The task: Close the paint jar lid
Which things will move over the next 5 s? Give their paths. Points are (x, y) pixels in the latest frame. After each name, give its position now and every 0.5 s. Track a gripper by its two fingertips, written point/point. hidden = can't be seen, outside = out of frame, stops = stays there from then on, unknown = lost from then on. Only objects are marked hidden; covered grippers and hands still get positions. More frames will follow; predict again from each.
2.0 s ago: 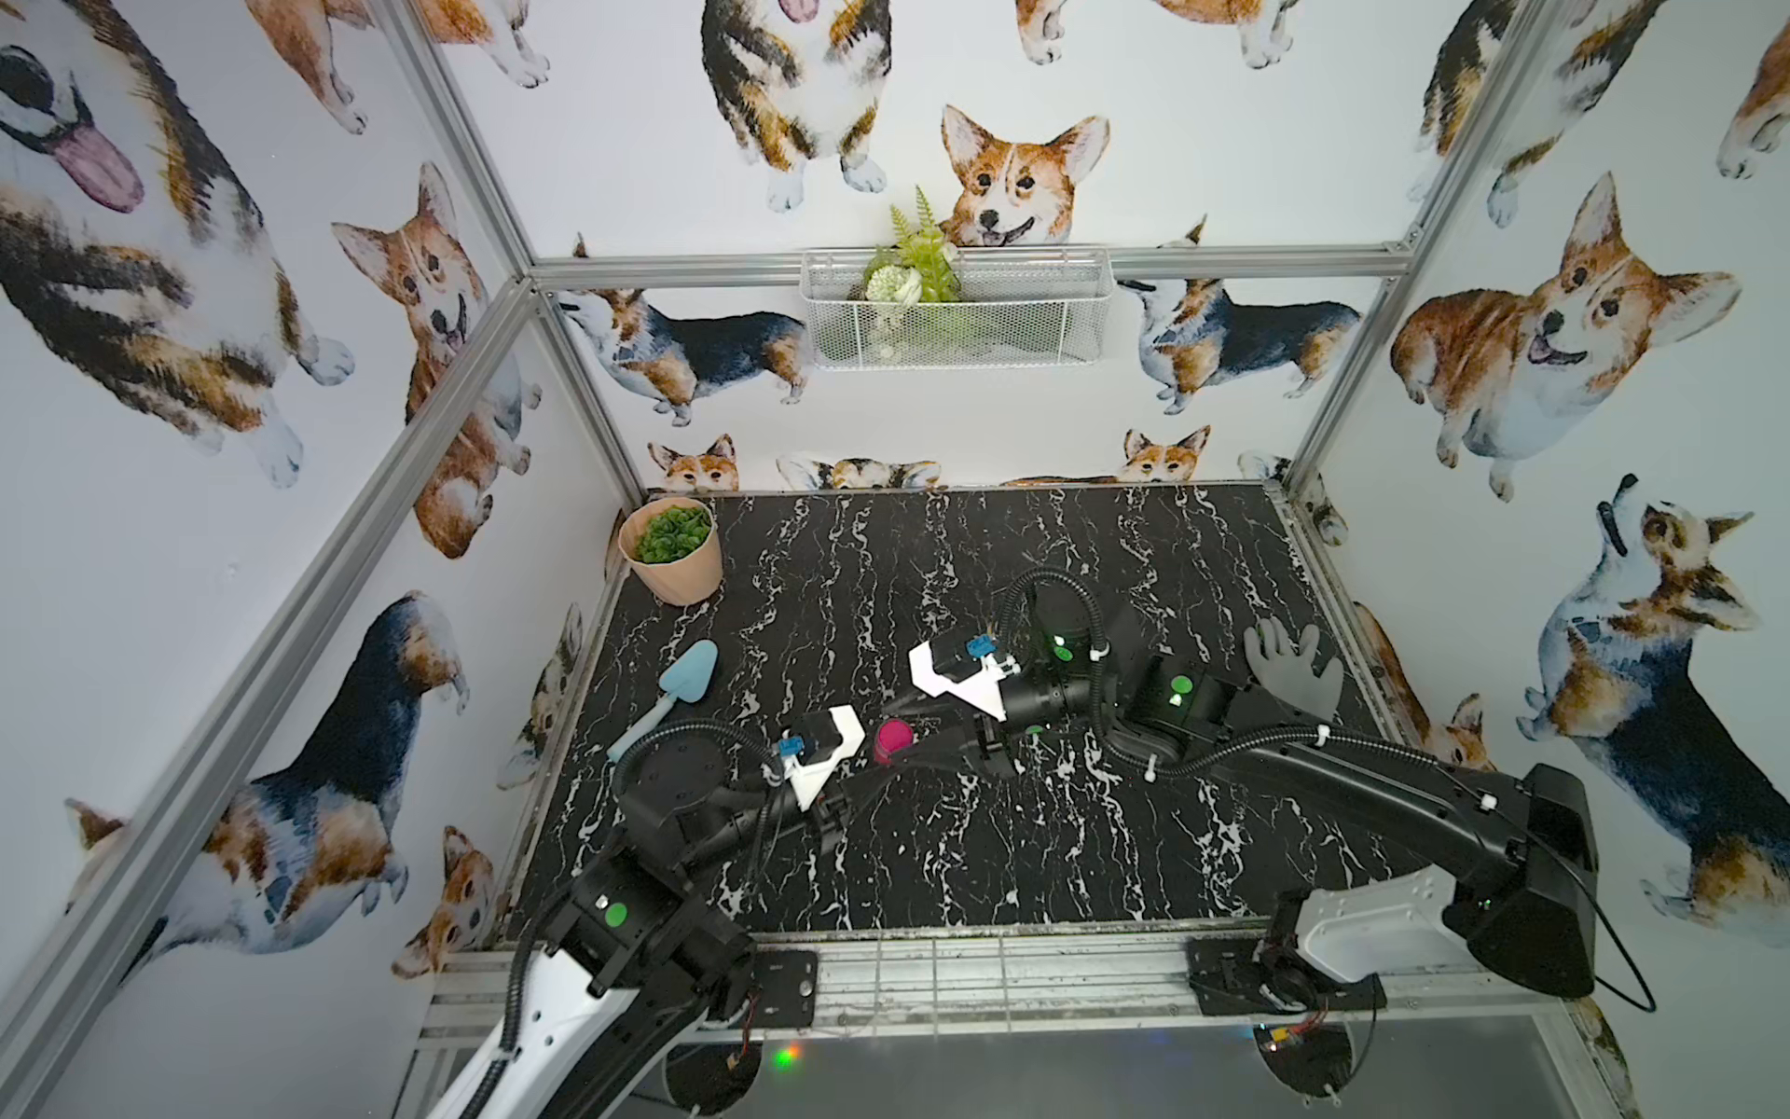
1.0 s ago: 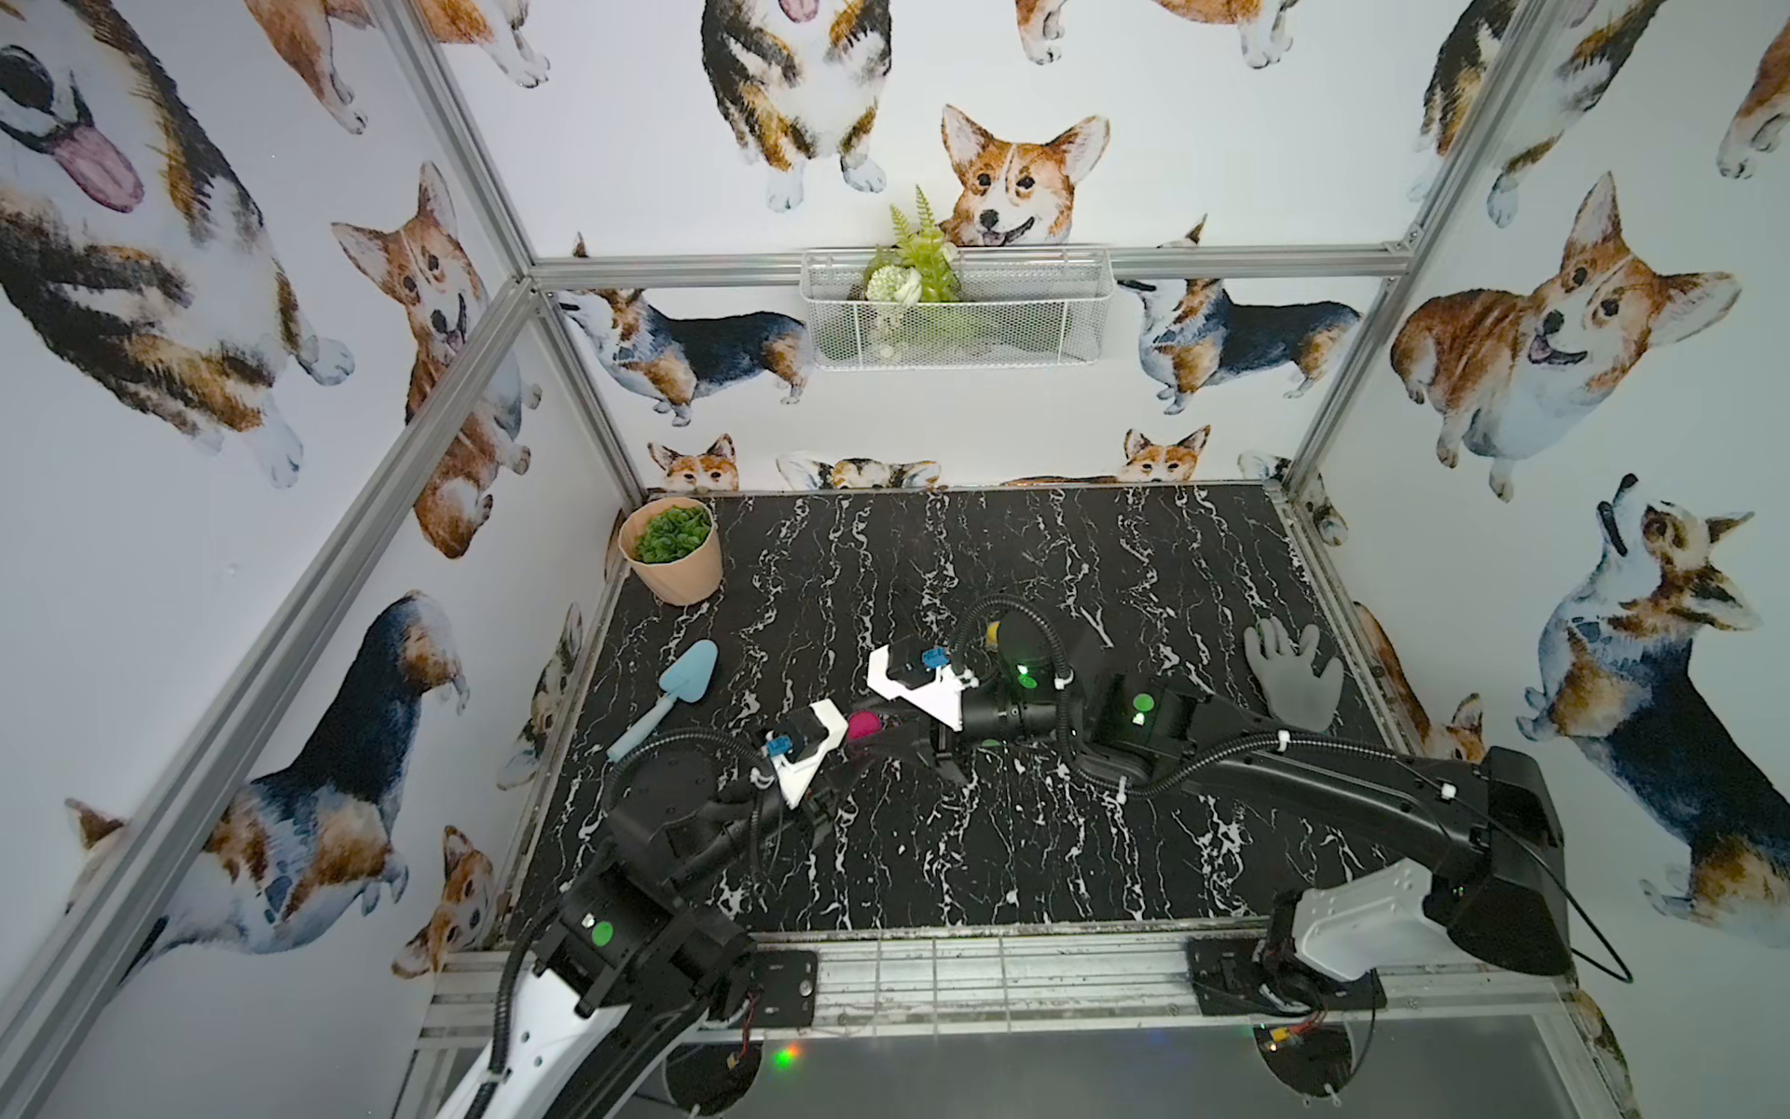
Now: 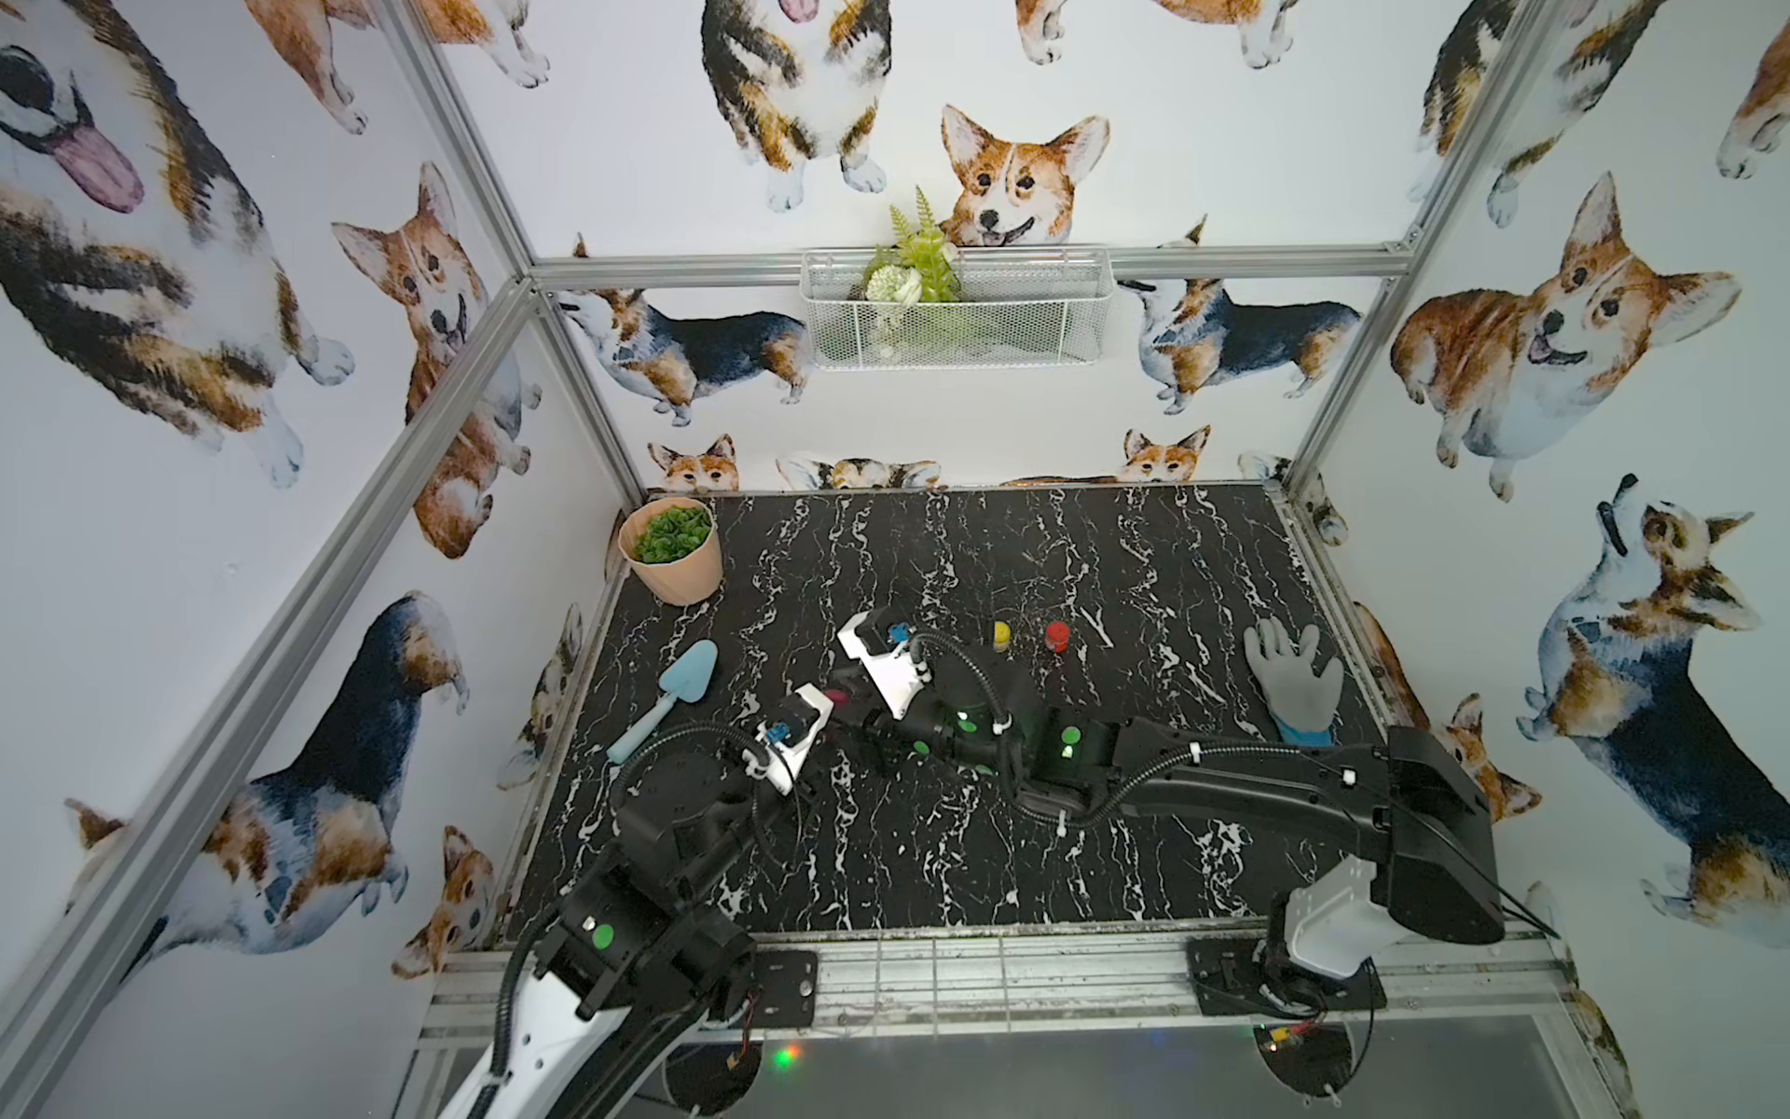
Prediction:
paint jar with pink lid: (836, 699) (849, 701) (889, 739) (895, 744) (892, 744) (892, 741) (875, 725) (836, 683) (863, 702) (890, 722) (907, 741)
left gripper: (825, 697)/(850, 716) (838, 697)/(861, 718) (881, 730)/(898, 755) (887, 736)/(903, 761) (884, 736)/(901, 761) (884, 733)/(901, 758) (864, 719)/(884, 741) (822, 680)/(850, 697) (851, 698)/(875, 719) (881, 717)/(899, 741) (898, 733)/(913, 758)
right gripper: (842, 683)/(828, 713) (903, 680)/(872, 739) (915, 685)/(909, 753) (884, 713)/(895, 769) (878, 722)/(892, 764) (881, 725)/(892, 758) (867, 708)/(870, 741) (842, 669)/(828, 697) (875, 671)/(866, 715) (907, 673)/(905, 734) (901, 706)/(912, 762)

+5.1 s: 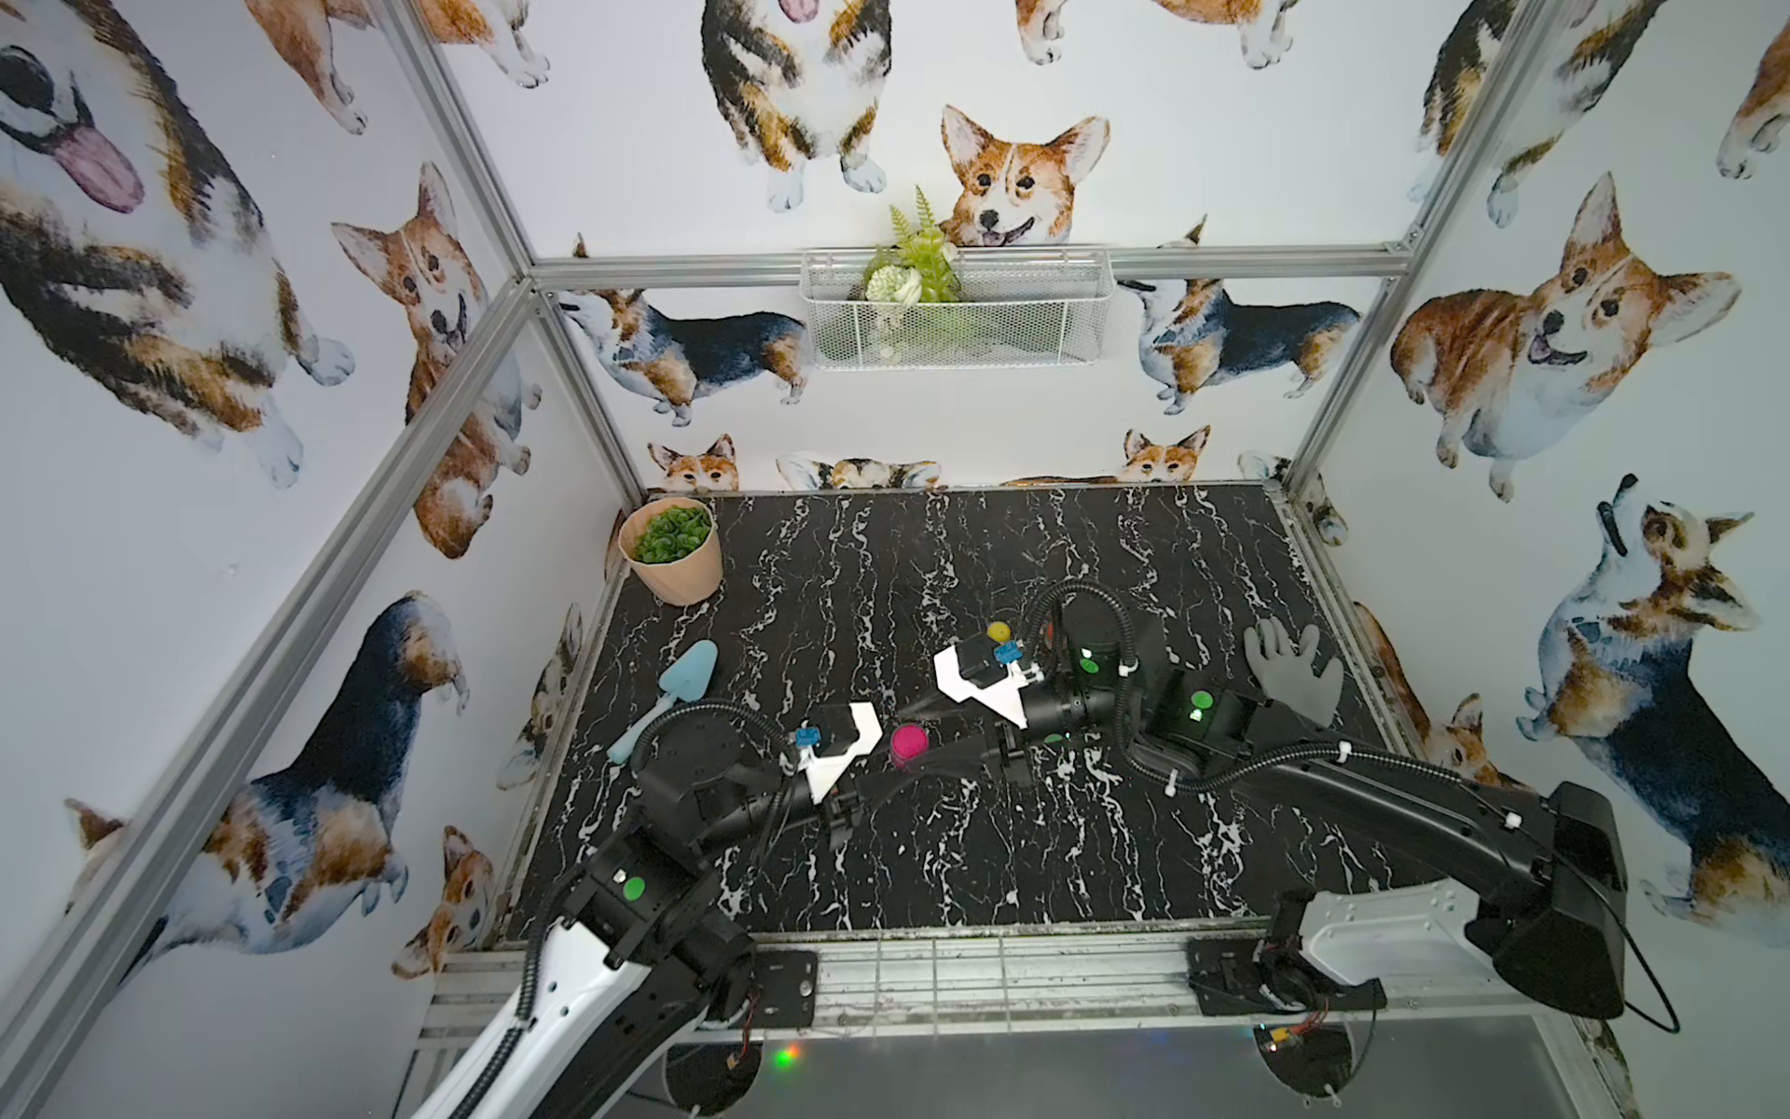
paint jar with pink lid: (909, 744) (906, 744) (892, 727) (860, 683) (854, 676) (879, 692) (917, 731) (917, 732) (916, 729) (908, 716) (890, 679)
left gripper: (901, 736)/(915, 761) (898, 736)/(915, 761) (881, 722)/(901, 744) (846, 680)/(870, 698) (841, 673)/(865, 690) (869, 686)/(889, 709) (909, 722)/(923, 747) (909, 725)/(923, 750) (908, 723)/(922, 749) (899, 711)/(916, 735) (878, 673)/(899, 695)
right gripper: (895, 716)/(909, 769) (895, 727)/(909, 761) (881, 711)/(889, 744) (860, 666)/(850, 698) (871, 657)/(850, 695) (927, 663)/(897, 731) (907, 698)/(917, 767) (901, 707)/(915, 756) (903, 712)/(916, 746) (899, 699)/(905, 732) (891, 662)/(879, 692)

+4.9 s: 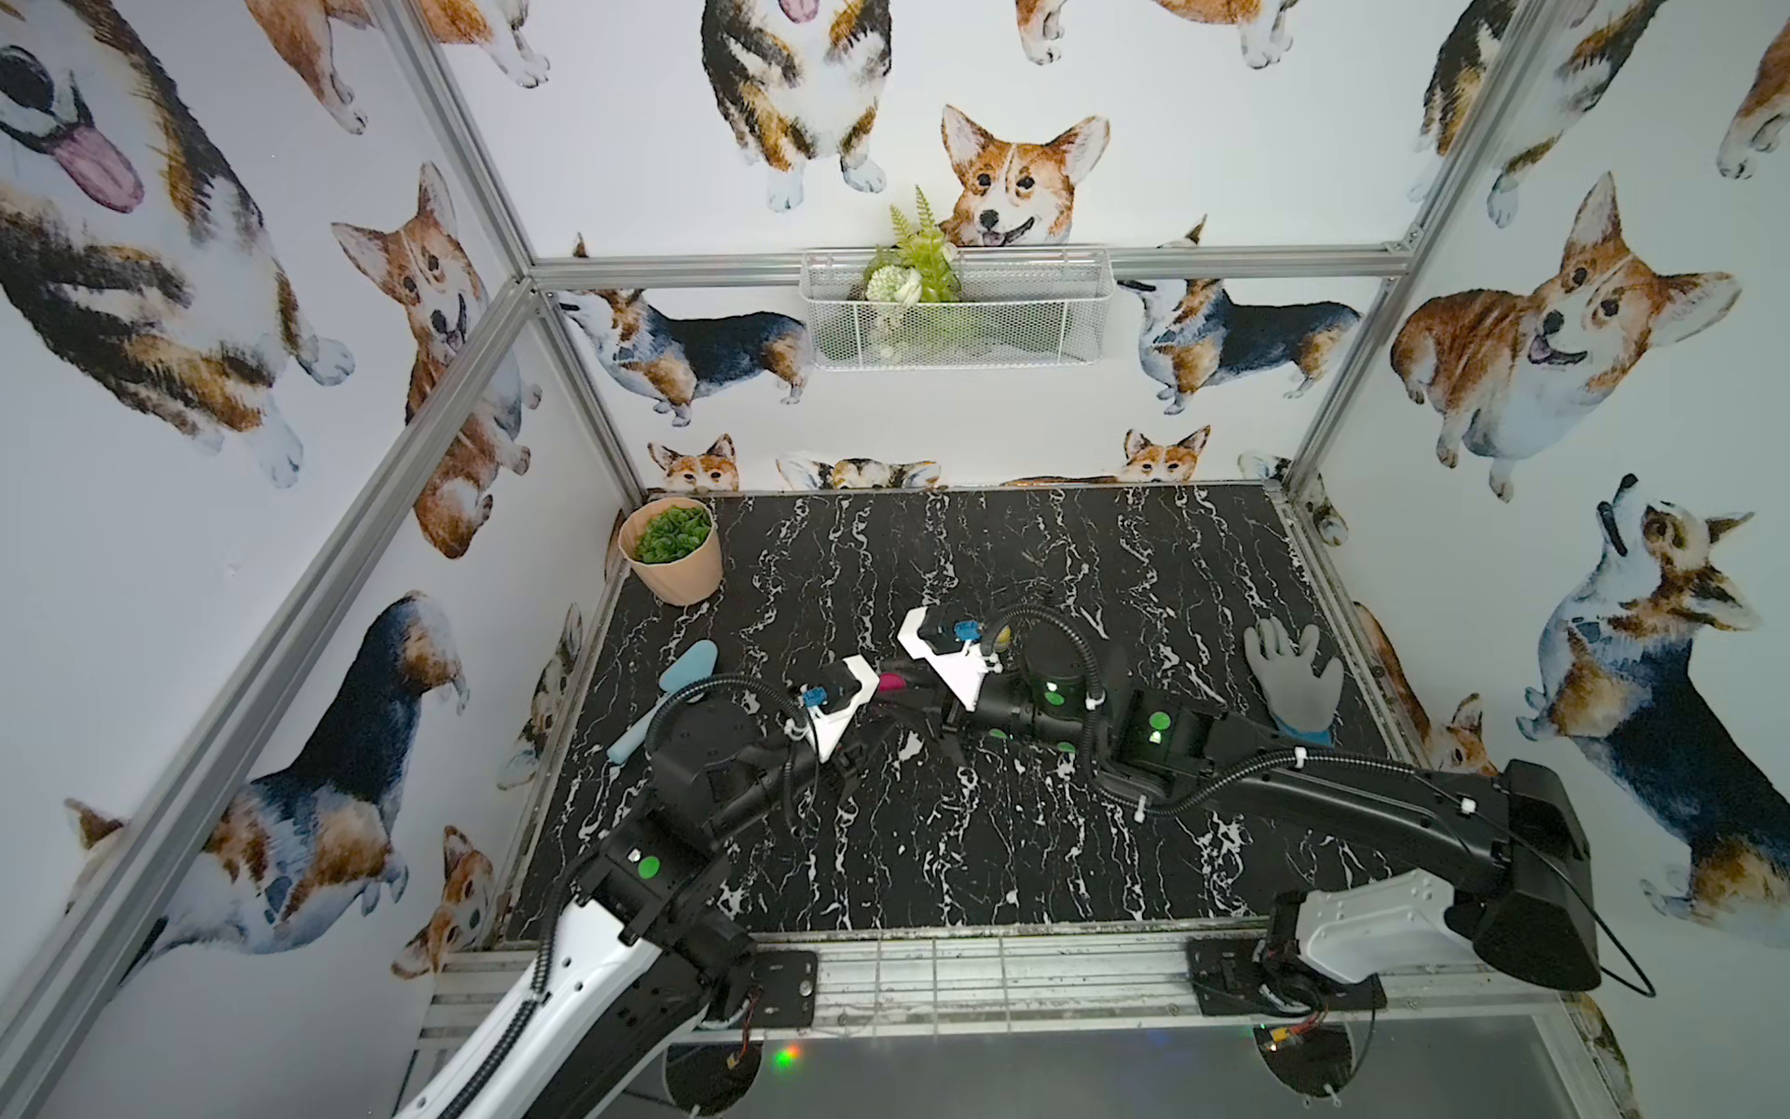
paint jar with pink lid: (892, 685) (884, 662) (897, 694) (917, 725) (921, 733) (920, 733) (920, 733) (920, 731) (917, 727) (898, 700) (879, 660)
left gripper: (881, 680)/(901, 702) (870, 656)/(895, 676) (885, 686)/(905, 711) (908, 716)/(924, 742) (913, 725)/(929, 750) (912, 725)/(929, 750) (912, 725)/(929, 750) (912, 725)/(929, 750) (909, 722)/(926, 747) (888, 695)/(906, 718) (866, 654)/(890, 674)
right gripper: (892, 669)/(881, 699) (890, 645)/(873, 673) (952, 628)/(920, 697) (928, 677)/(925, 745) (912, 701)/(922, 758) (909, 711)/(920, 752) (909, 713)/(920, 750) (909, 713)/(920, 748) (907, 710)/(917, 744) (895, 682)/(890, 715) (885, 642)/(870, 671)

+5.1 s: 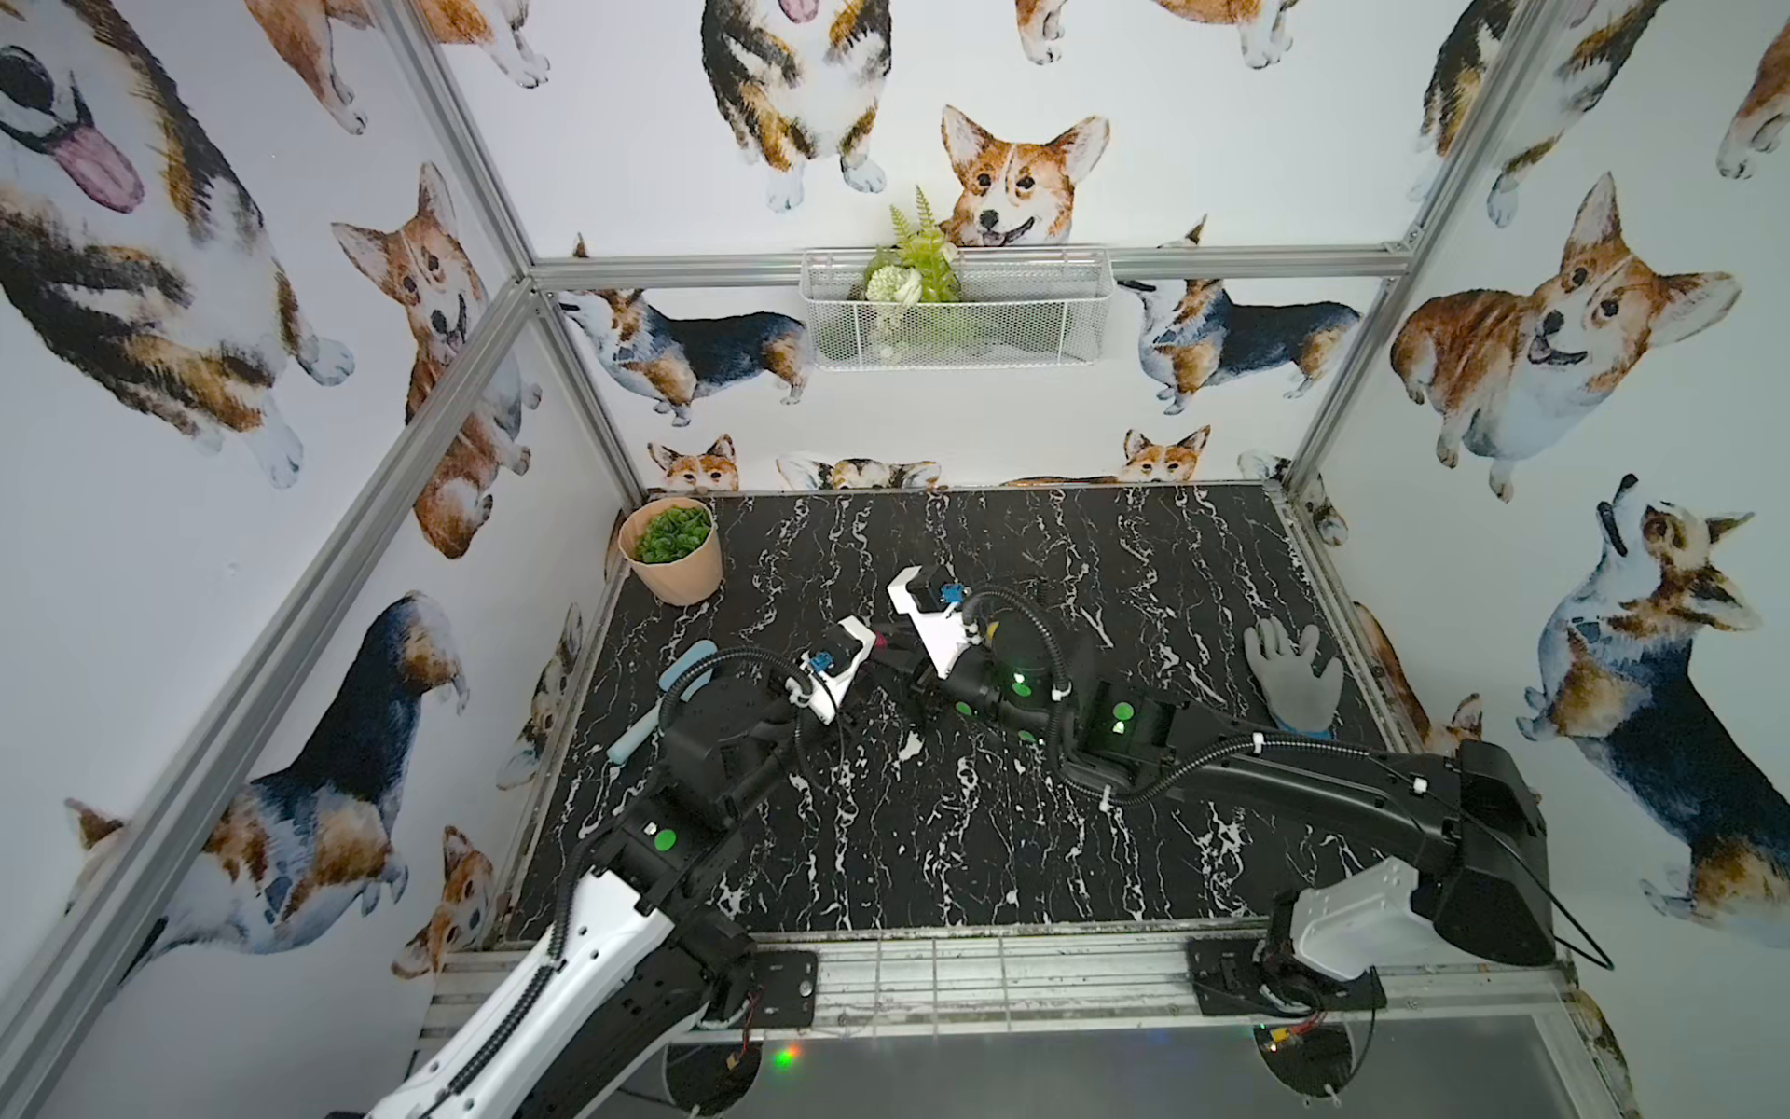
paint jar with pink lid: (875, 649) (873, 652) (910, 710) (926, 731) (926, 733) (926, 733) (920, 719) (910, 685) (898, 661) (884, 655) (897, 668)
left gripper: (862, 643)/(887, 663) (859, 646)/(884, 666) (902, 702)/(918, 727) (917, 722)/(931, 750) (917, 725)/(931, 750) (917, 725)/(931, 750) (912, 713)/(929, 738) (900, 679)/(919, 702) (887, 655)/(908, 676) (873, 650)/(895, 669) (886, 660)/(906, 684)
right gripper: (884, 632)/(867, 660) (929, 652)/(892, 716) (939, 663)/(925, 734) (922, 698)/(931, 760) (915, 705)/(929, 758) (914, 713)/(929, 750) (909, 702)/(920, 736) (909, 668)/(904, 700) (905, 644)/(889, 673) (915, 629)/(882, 678) (958, 615)/(924, 680)

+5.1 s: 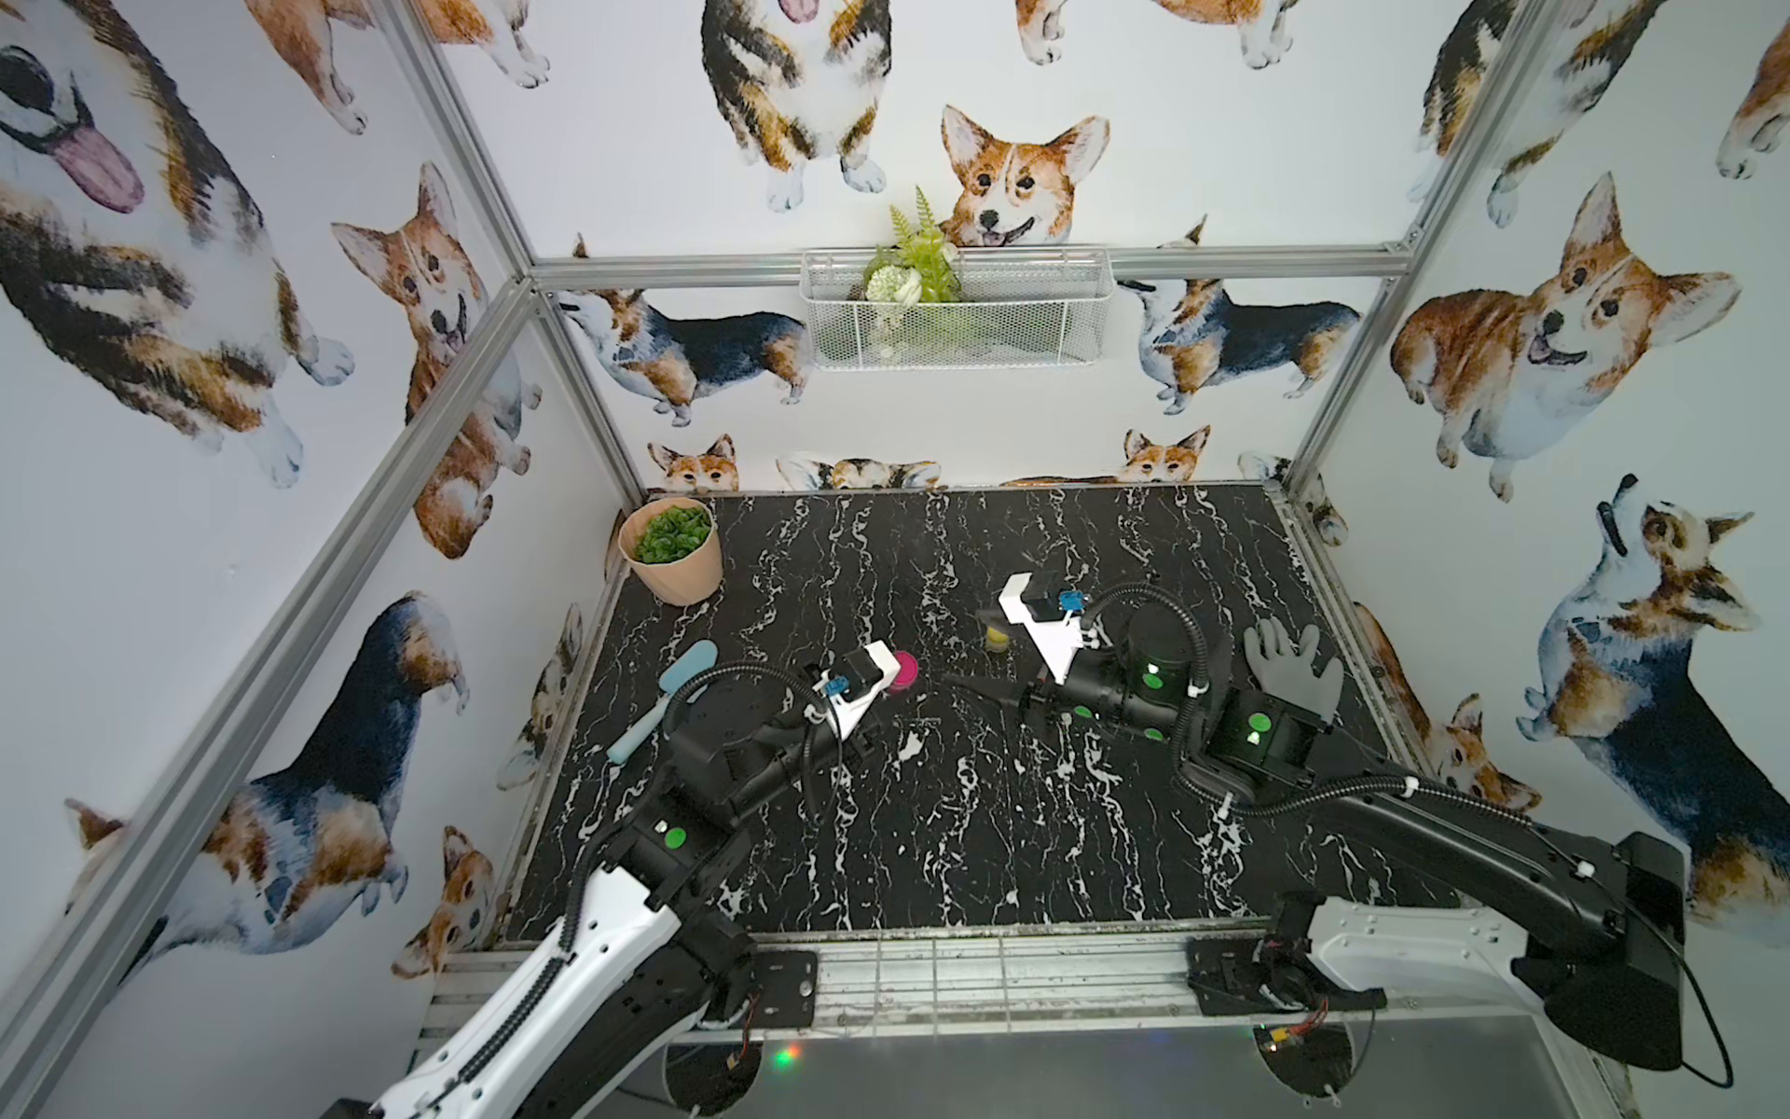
paint jar with pink lid: (901, 671) (929, 708) (929, 705) (923, 699) (911, 686) (899, 673) (896, 671) (921, 701) stops
left gripper: (889, 663)/(909, 688) (920, 699)/(934, 725) (920, 699)/(934, 725) (915, 691)/(931, 716) (902, 679)/(920, 702) (889, 667)/(909, 688) (886, 665)/(907, 686) (912, 693)/(929, 718) (917, 699)/(934, 725) (914, 695)/(935, 728) (904, 685)/(936, 736)
right gripper: (968, 613)/(934, 680) (926, 660)/(934, 730) (917, 685)/(929, 725) (915, 680)/(923, 716) (938, 656)/(929, 702) (962, 632)/(935, 688) (970, 625)/(936, 690) (928, 670)/(921, 731) (915, 683)/(919, 732) stops

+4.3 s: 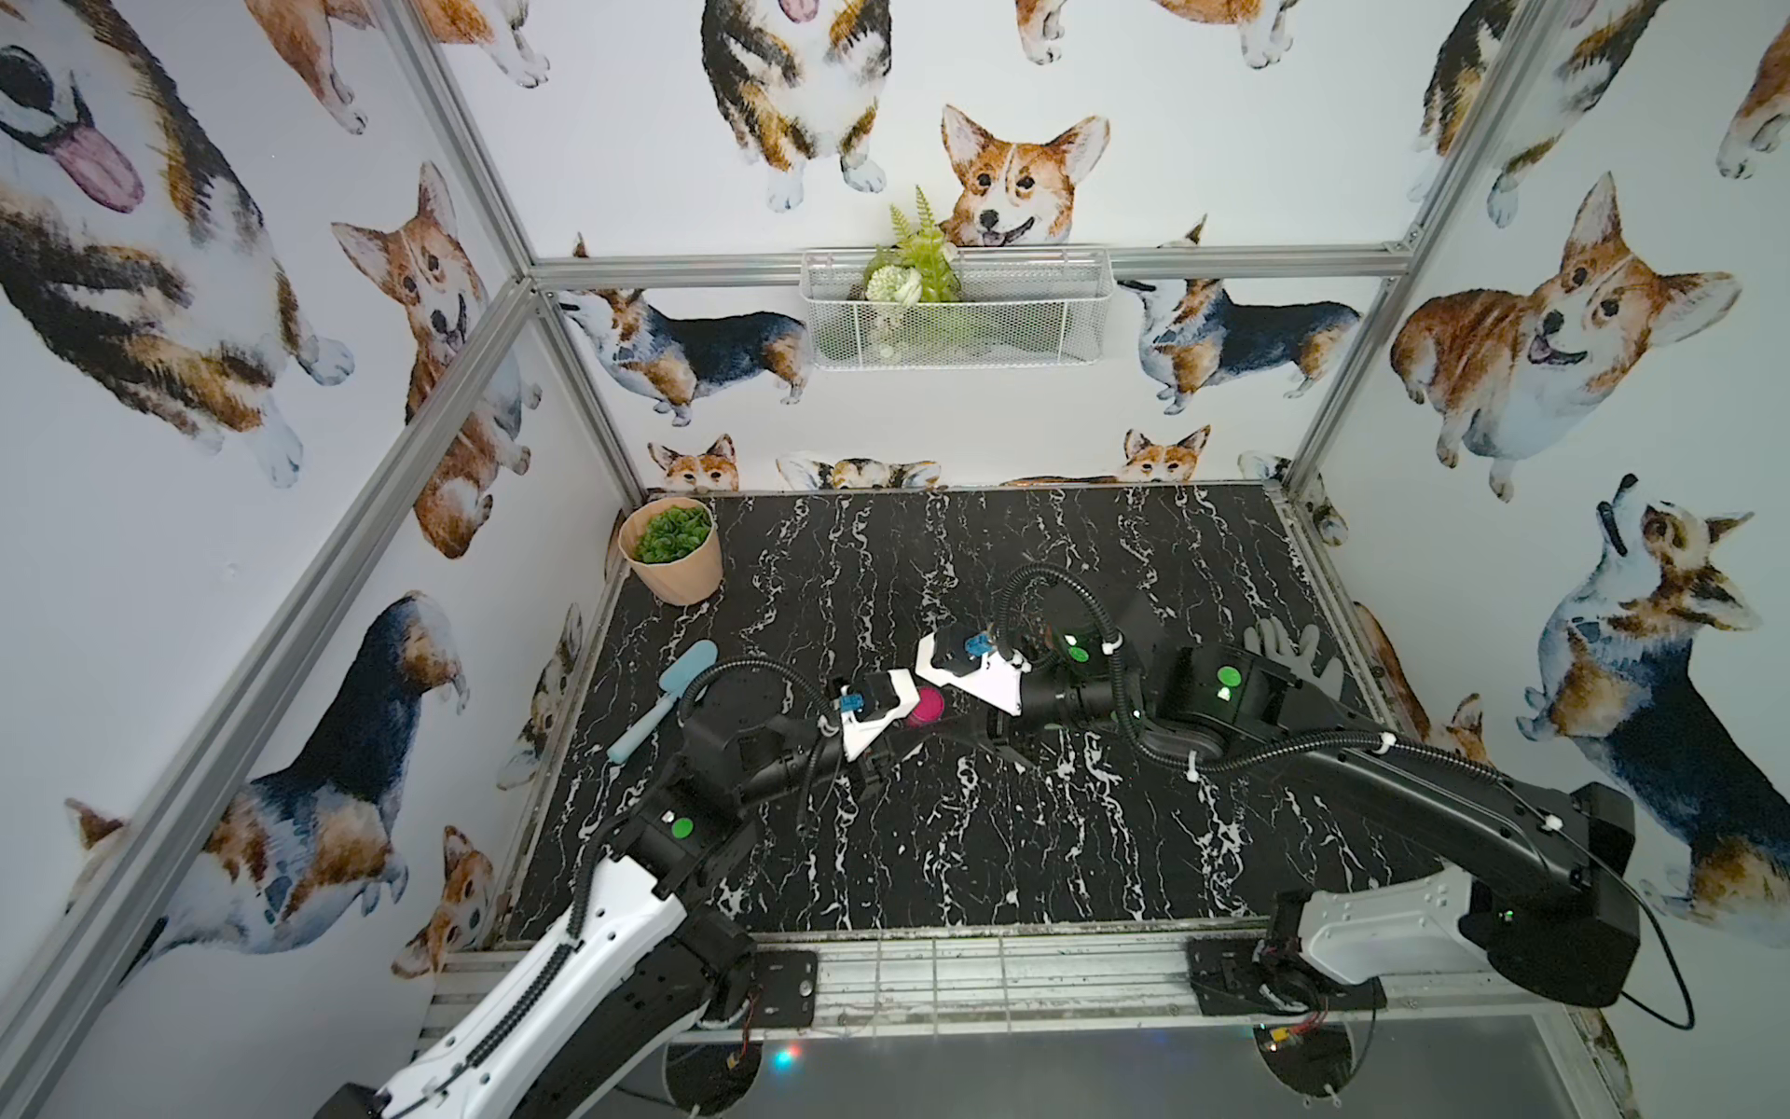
paint jar with pink lid: (926, 708) (926, 704) (926, 701) (961, 698) (1020, 696) (1078, 694) (1048, 684) (1025, 678) stops
left gripper: (917, 699)/(934, 725) (908, 689)/(935, 733) (899, 678)/(936, 741) (885, 680)/(927, 742) (868, 689)/(910, 737) (851, 699)/(893, 733) (855, 704)/(891, 735) (860, 708)/(889, 736) (862, 708)/(889, 736) (863, 706)/(891, 734) (826, 679)/(857, 700)
right gripper: (915, 688)/(920, 727) (916, 686)/(920, 724) (917, 684)/(920, 720) (955, 682)/(954, 716) (1018, 681)/(1011, 712) (1081, 680)/(1067, 708) (1052, 672)/(1036, 698) (1030, 667)/(1014, 692) (1033, 668)/(1014, 695) (1036, 662)/(1011, 697) (1130, 647)/(1105, 687)

